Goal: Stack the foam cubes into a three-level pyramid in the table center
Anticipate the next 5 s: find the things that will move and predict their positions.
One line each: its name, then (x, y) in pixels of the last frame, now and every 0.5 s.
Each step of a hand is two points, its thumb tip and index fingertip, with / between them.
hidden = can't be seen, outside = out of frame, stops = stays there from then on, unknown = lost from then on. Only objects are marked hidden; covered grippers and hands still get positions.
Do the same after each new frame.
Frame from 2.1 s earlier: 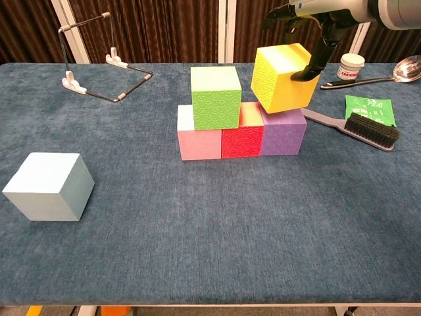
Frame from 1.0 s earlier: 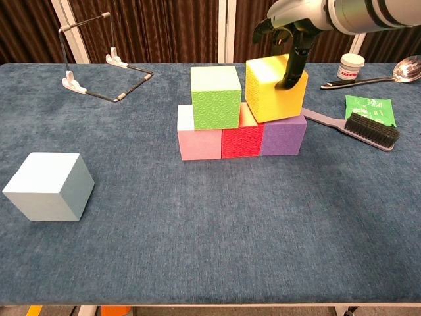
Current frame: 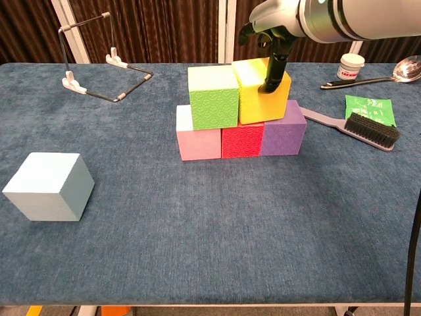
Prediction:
yellow foam cube: (261, 90) (262, 91) (264, 93) (268, 93) (269, 93) (269, 93) (270, 91) (272, 91) (270, 91) (266, 93) (264, 93)
right robot hand: (260, 90)/(241, 43) (262, 92)/(243, 45) (262, 94)/(244, 47) (267, 92)/(247, 45) (263, 89)/(238, 44) (262, 94)/(230, 49) (258, 91)/(226, 46) (258, 90)/(231, 44) (255, 90)/(229, 45) (251, 92)/(224, 48) (247, 93)/(221, 48)

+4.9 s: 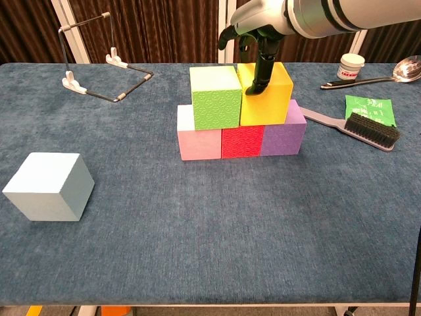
right robot hand: (247, 93)/(221, 48) (246, 94)/(220, 50) (248, 93)/(220, 50) (246, 84)/(217, 38) (235, 89)/(204, 41) (222, 94)/(193, 48) (218, 95)/(192, 49) (219, 95)/(193, 49) (219, 94)/(192, 48) (216, 90)/(189, 43) (198, 72)/(165, 15)

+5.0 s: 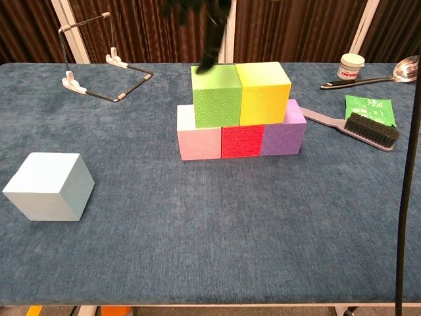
light blue foam cube: (51, 186) (51, 186) (51, 186) (51, 186) (51, 186) (50, 182) (39, 108) (68, 26) (182, 10) (213, 20) (235, 32)
left robot hand: outside outside outside (36, 197)/(58, 105) (42, 203)/(65, 116) (41, 197)/(61, 118) (26, 118)/(41, 52) (55, 24)/(69, 0) (178, 3)/(184, 0) (218, 16)/(209, 0) (242, 32)/(224, 0)
right robot hand: (198, 72)/(165, 15) (135, 59)/(113, 1) (227, 7)/(214, 0) (310, 10)/(301, 0) (343, 14)/(337, 0) (351, 18)/(347, 0) (364, 13)/(360, 0) outside outside outside outside

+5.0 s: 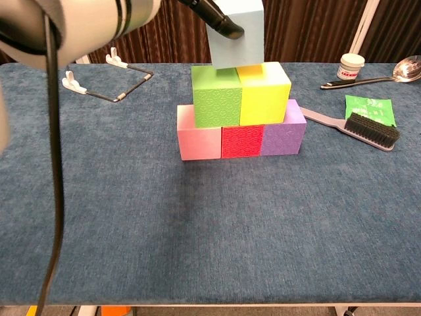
light blue foam cube: (235, 32) (236, 40) (229, 49) (230, 46) (230, 51) (230, 51) (230, 51) (230, 51) (230, 51) (230, 50) (229, 42)
left robot hand: (242, 32)/(224, 0) (242, 44)/(222, 1) (236, 53)/(214, 13) (238, 49)/(219, 10) (232, 47)/(216, 12) (199, 31)/(182, 0) (38, 11)/(26, 0) outside outside outside outside
right robot hand: outside outside outside outside outside outside outside (306, 20)/(299, 0) (248, 55)/(243, 12) (233, 51)/(235, 16) (231, 33)/(236, 13)

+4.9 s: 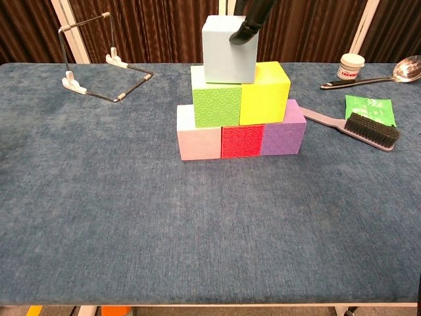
light blue foam cube: (230, 49) (228, 16) (241, 22) (250, 33) (246, 42) (240, 44) (239, 41) (234, 44) (234, 47) (233, 50) (234, 51)
right robot hand: (232, 41)/(237, 16) (230, 3)/(234, 0) (251, 10)/(246, 0) (258, 23)/(247, 1) (253, 33)/(241, 6) (246, 37)/(235, 9) (243, 34)/(236, 6) (238, 38)/(231, 9) (238, 41)/(233, 12) (237, 44)/(231, 14) (238, 45)/(232, 16)

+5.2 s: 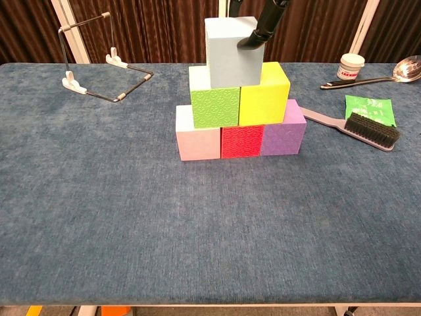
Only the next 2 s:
right robot hand: (239, 45)/(233, 16) (242, 48)/(227, 12) (269, 23)/(256, 2) outside outside

